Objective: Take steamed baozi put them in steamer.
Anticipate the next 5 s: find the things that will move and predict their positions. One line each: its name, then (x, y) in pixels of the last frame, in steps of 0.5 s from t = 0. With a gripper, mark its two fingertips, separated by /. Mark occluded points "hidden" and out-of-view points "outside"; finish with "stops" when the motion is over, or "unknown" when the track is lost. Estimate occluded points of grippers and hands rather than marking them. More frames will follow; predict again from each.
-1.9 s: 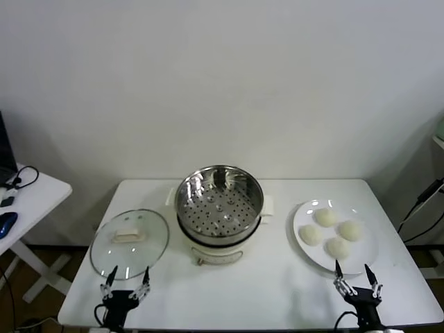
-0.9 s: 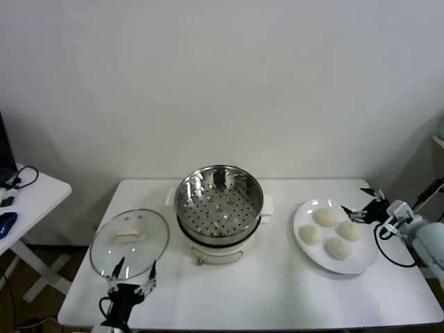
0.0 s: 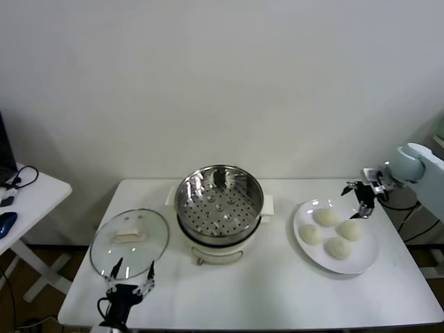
white baozi: (325, 217) (325, 217) (324, 217) (323, 217) (321, 214) (316, 182) (270, 161) (247, 168) (233, 179) (221, 189) (221, 188)
robot's right gripper: (341, 197)/(350, 220) (330, 204)/(340, 225) (326, 206)/(333, 227) (323, 209)/(330, 227) (322, 206)/(329, 222) (308, 168)/(319, 184) (249, 153)/(267, 168) (220, 174)/(240, 182) (211, 182)/(231, 188) (210, 186)/(233, 192) (224, 161)/(247, 172)

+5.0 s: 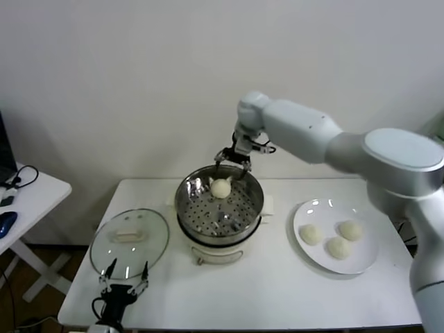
white baozi: (311, 234) (311, 234) (310, 234) (310, 234) (310, 234) (309, 233) (309, 223) (297, 182) (247, 174) (206, 181) (201, 198)
robot's right gripper: (224, 161)/(247, 172) (287, 164)/(304, 184) (317, 202)/(326, 225) (312, 218)/(318, 241) (307, 223)/(313, 246) (309, 226)/(314, 244) (307, 216)/(313, 232) (293, 167)/(300, 185) (228, 157)/(234, 175) (196, 181)/(202, 198) (196, 193)/(203, 209)

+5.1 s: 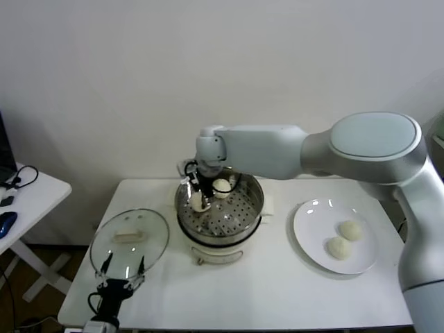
white baozi: (338, 248) (338, 248) (338, 248) (338, 248) (338, 248) (338, 247) (337, 246) (334, 238) (321, 215) (279, 171) (233, 192)
robot's right gripper: (197, 194)/(204, 211) (200, 185)/(210, 207) (267, 185)/(280, 208) (317, 212)/(329, 236) (332, 230)/(343, 254) (336, 234)/(345, 258) (336, 237)/(343, 258) (334, 234)/(342, 254) (317, 200)/(329, 219) (264, 162)/(282, 178) (218, 190)/(238, 200)

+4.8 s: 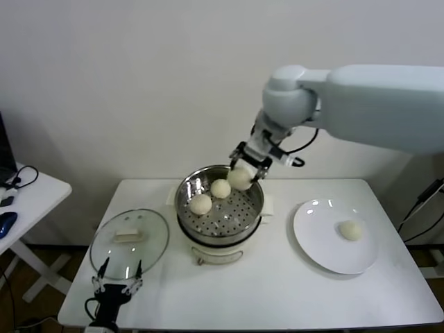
white baozi: (240, 178) (222, 213) (219, 225) stops
white baozi: (350, 230) (350, 230) (350, 230) (350, 230) (350, 230) (350, 230) (350, 230) (350, 230) (350, 230) (341, 219) (318, 194)
robot's right gripper: (228, 174)/(248, 187) (212, 210)/(233, 216) (208, 224)/(228, 229) (205, 213)/(233, 220) (268, 181)/(292, 199) (339, 199)/(355, 223) (358, 215)/(371, 239) (354, 220)/(365, 243) (346, 221)/(356, 243) (348, 225)/(355, 239) (334, 198)/(341, 211)

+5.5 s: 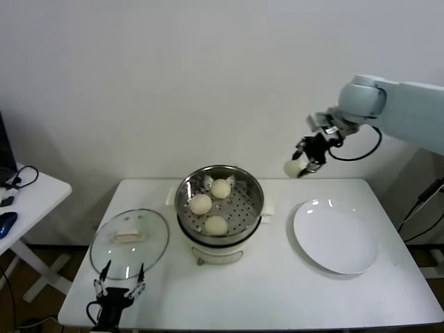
white baozi: (296, 168) (259, 183) (236, 198) (237, 205) stops
robot's left gripper: (111, 260)/(142, 263) (112, 259)/(144, 262) (111, 258)/(143, 260) (110, 257)/(142, 260) (110, 256)/(141, 259) (110, 254)/(141, 257) (109, 248)/(140, 251) (108, 242)/(139, 246) (95, 231)/(123, 240) (113, 233)/(126, 246) (122, 230)/(130, 244)
robot's right gripper: (290, 165)/(296, 180) (250, 178)/(257, 194) (234, 193)/(240, 208) (235, 199)/(242, 214) (232, 186)/(242, 209) (229, 143)/(227, 169) (259, 123)/(240, 144) (307, 150)/(280, 162) (342, 210)/(314, 213) (363, 232)/(333, 230) (373, 241)/(342, 237)

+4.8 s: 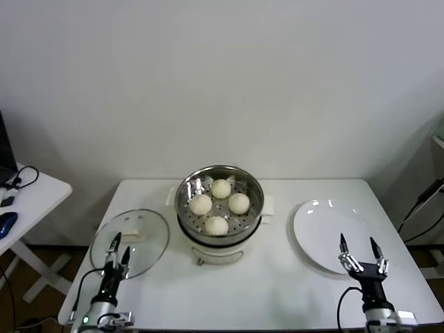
glass lid with white handle: (130, 244) (130, 244) (130, 244) (128, 241) (126, 238) (122, 231) (117, 214) (125, 202) (153, 200) (188, 195) (223, 189)
robot's left gripper: (119, 233)/(128, 246) (123, 224)/(131, 239) (121, 218)/(129, 232) (123, 219)/(128, 228) (124, 222)/(125, 223) (118, 214)/(119, 215) (111, 191)/(112, 193) (119, 175)/(120, 177) (146, 174)/(147, 176) (181, 164)/(182, 166) (216, 163)/(217, 165)
robot's right gripper: (369, 238)/(339, 235) (379, 244)/(349, 239) (387, 248)/(355, 242) (389, 250)/(358, 243) (390, 249)/(359, 242) (388, 248)/(357, 241) (386, 249)/(355, 243) (381, 251)/(350, 245) (376, 254)/(345, 250) stops

